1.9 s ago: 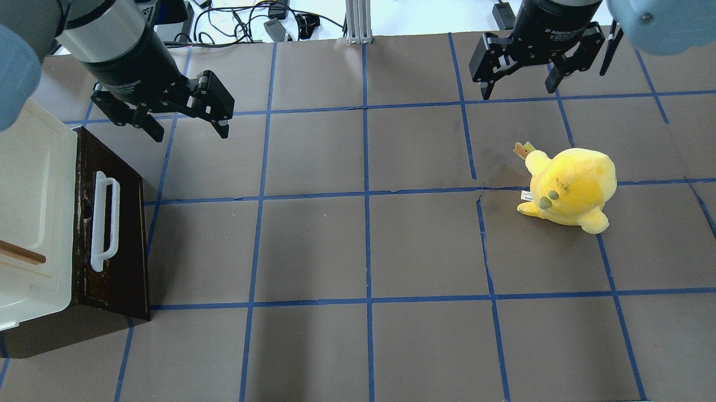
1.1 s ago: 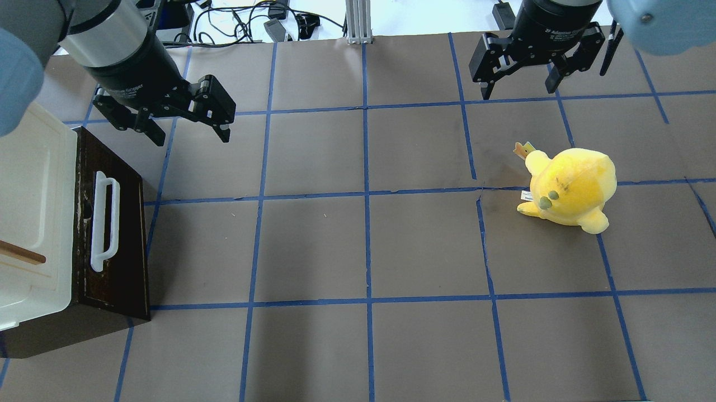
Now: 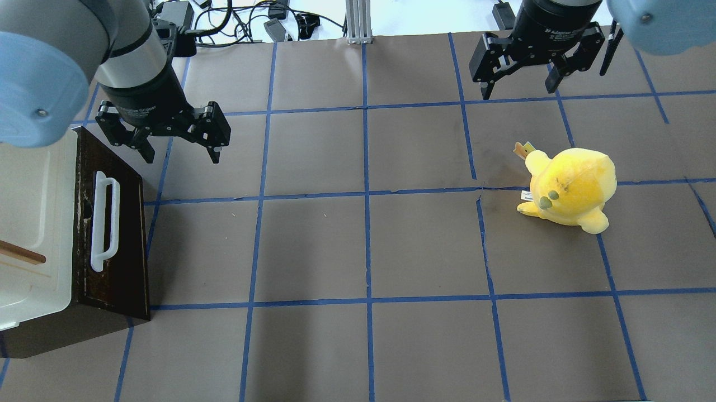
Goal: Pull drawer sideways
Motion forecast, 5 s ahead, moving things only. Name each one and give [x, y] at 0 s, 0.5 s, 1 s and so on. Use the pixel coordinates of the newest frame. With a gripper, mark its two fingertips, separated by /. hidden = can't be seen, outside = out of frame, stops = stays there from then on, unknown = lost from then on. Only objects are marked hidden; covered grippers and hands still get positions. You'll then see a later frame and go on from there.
robot's left gripper: [156, 161]/[216, 160] [150, 205]/[207, 210] [129, 225]/[180, 239] [111, 213]/[155, 237] [107, 204]/[146, 230] [105, 203]/[140, 229] [105, 203]/[137, 228] [102, 201]/[133, 225] [103, 204]/[126, 222] [101, 203]/[120, 218] [105, 207]/[115, 215]

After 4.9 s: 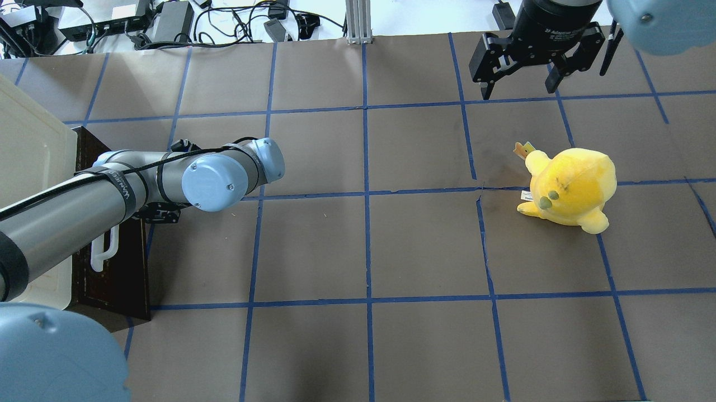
dark wooden drawer with white handle: [95, 219] [95, 219] [96, 219] [99, 219] [101, 219] [103, 218] [106, 218] [108, 218] [110, 217] stops
robot's left gripper: [103, 205]/[117, 216] [107, 209]/[115, 215] [109, 207]/[117, 214] [115, 205]/[123, 211] [118, 203]/[126, 210] [123, 202]/[131, 208] [128, 201]/[135, 207] [133, 202]/[141, 208] [138, 203]/[146, 209] [141, 200]/[148, 206] [144, 199]/[151, 205]

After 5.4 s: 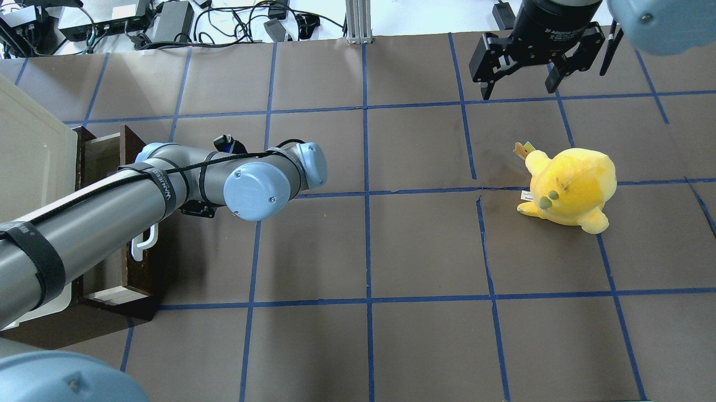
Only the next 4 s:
robot's left gripper: [148, 198]/[155, 204] [154, 196]/[161, 202] [157, 195]/[164, 201] [158, 193]/[166, 201] [151, 172]/[183, 197] [159, 151]/[199, 174] [158, 146]/[213, 162] [163, 154]/[223, 154] [166, 143]/[224, 133]

